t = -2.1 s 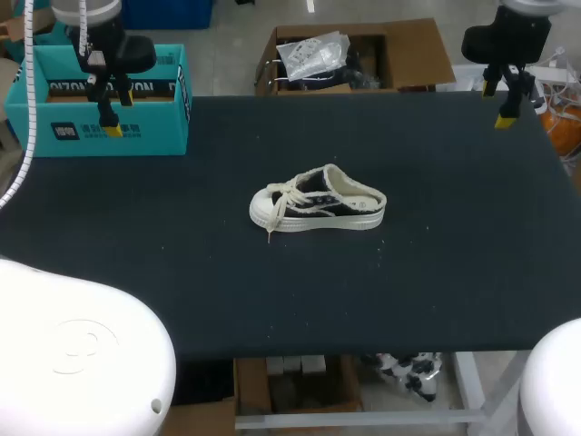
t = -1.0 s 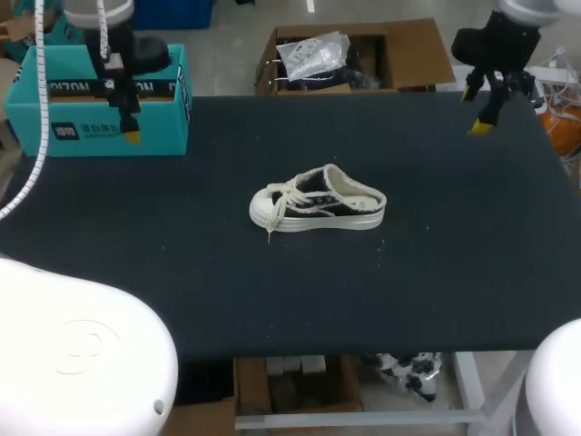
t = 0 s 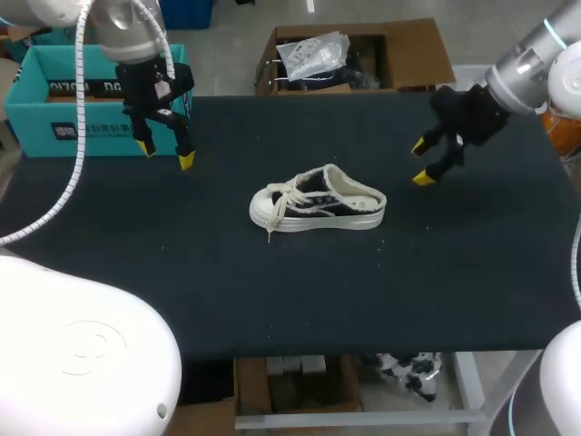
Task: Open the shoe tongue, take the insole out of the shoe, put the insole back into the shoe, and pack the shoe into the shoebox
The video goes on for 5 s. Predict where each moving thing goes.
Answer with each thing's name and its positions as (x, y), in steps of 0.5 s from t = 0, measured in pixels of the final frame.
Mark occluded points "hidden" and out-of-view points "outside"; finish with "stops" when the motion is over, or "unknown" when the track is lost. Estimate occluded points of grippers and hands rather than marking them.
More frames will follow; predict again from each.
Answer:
robot's left gripper: (167, 152) (193, 151) (236, 164) (253, 166) (262, 168) (273, 171) (306, 169) (314, 173) (314, 172) (275, 179) (261, 190)
robot's right gripper: (421, 163) (415, 166) (398, 195) (380, 207) (370, 209) (364, 208) stops

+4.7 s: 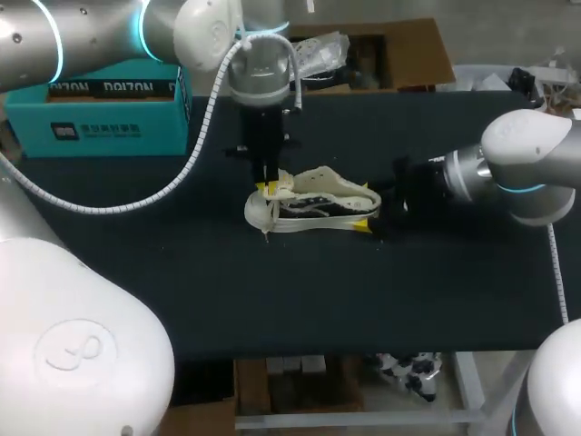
robot's left gripper: (265, 185) (261, 183) (280, 148) (293, 150) (313, 158) (323, 180) (319, 202) (319, 209) (321, 214) (322, 212) (324, 205)

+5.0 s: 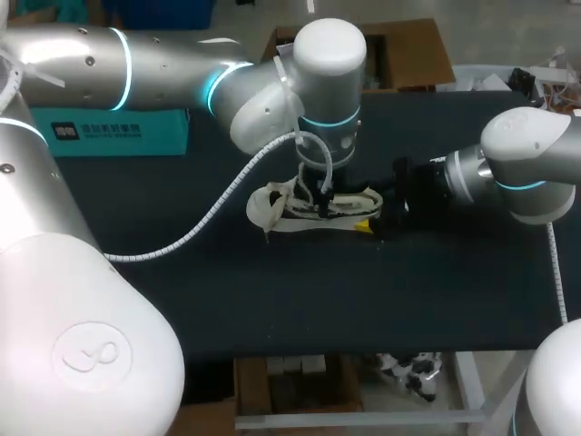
blue and white insole: (317, 206) (319, 203) (323, 202) (326, 201) (330, 201) (330, 201) (330, 199) (332, 192) (331, 188) (346, 172) (369, 145)
robot's left gripper: (324, 205) (328, 198) (328, 184) (329, 179) (347, 185) (357, 192) (368, 190) (364, 178) (361, 178) (373, 157) (390, 127)
robot's right gripper: (362, 208) (364, 206) (363, 207) (362, 208) (362, 208) (362, 208) (362, 208) (362, 208) (362, 208) (362, 207) (382, 207)

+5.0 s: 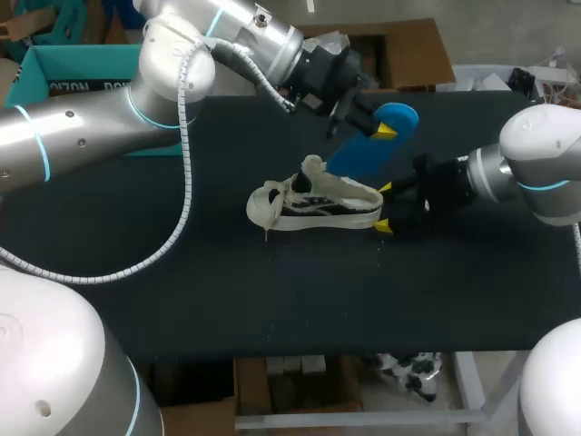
blue and white insole: (369, 145) (371, 131) (365, 114) (323, 90) (250, 107) (191, 138) (172, 152) (179, 152) (216, 133) (261, 99) (276, 84)
robot's left gripper: (390, 127) (383, 105) (384, 90) (323, 67) (249, 80) (178, 118) (157, 133) (163, 132) (200, 117) (247, 77) (279, 52)
robot's right gripper: (382, 207) (408, 194) (417, 173) (396, 160) (354, 157) (333, 167) (331, 167) (331, 169) (335, 173) (337, 177) (334, 189)

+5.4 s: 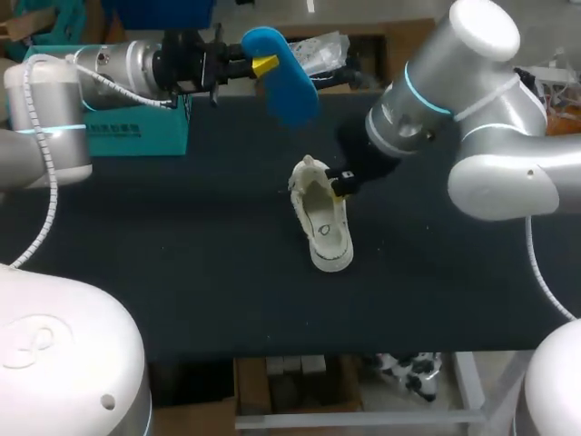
blue and white insole: (283, 77) (282, 83) (289, 93) (296, 120) (301, 144) (304, 159) (307, 174) stops
robot's left gripper: (269, 53) (262, 60) (274, 74) (284, 92) (287, 127) (289, 134) (298, 135) stops
robot's right gripper: (341, 194) (349, 196) (360, 194) (368, 193) (401, 202) (404, 195) (402, 207) (400, 201) (392, 217) (393, 220) (388, 218)

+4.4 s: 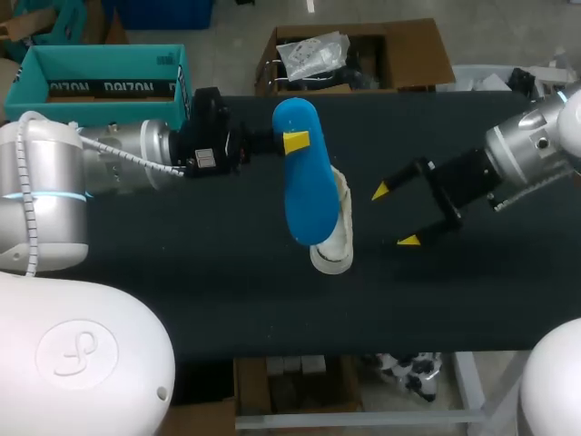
blue and white insole: (307, 173) (307, 173) (307, 173) (312, 174) (327, 179) (344, 184) (348, 186) (351, 189) (356, 199) (352, 213) (346, 228)
robot's left gripper: (298, 134) (298, 134) (298, 134) (299, 136) (320, 155) (339, 161) (339, 161) (331, 161) (291, 150) (289, 150) (278, 152)
robot's right gripper: (393, 220) (388, 218) (387, 209) (383, 210) (370, 214) (362, 213) (367, 213) (368, 219) (373, 232) (370, 236) (359, 248)

